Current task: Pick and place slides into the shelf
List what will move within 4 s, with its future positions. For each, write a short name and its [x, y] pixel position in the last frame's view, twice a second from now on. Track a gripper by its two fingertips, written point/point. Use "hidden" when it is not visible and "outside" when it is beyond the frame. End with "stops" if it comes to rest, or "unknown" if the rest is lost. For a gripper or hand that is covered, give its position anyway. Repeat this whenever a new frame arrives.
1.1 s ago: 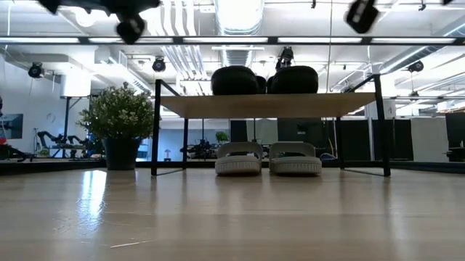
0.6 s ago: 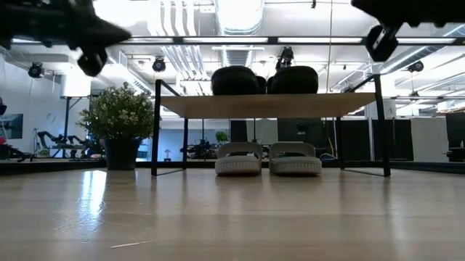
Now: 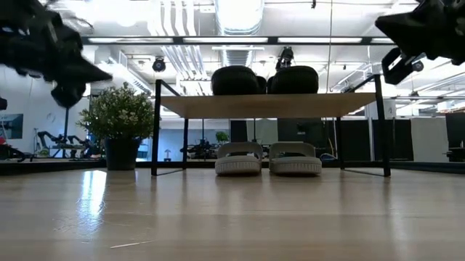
robot's left gripper: [109, 80]/[109, 80] [118, 90]/[118, 90] [118, 98]/[118, 98] [118, 103]/[118, 103] [122, 97]/[122, 97] stops

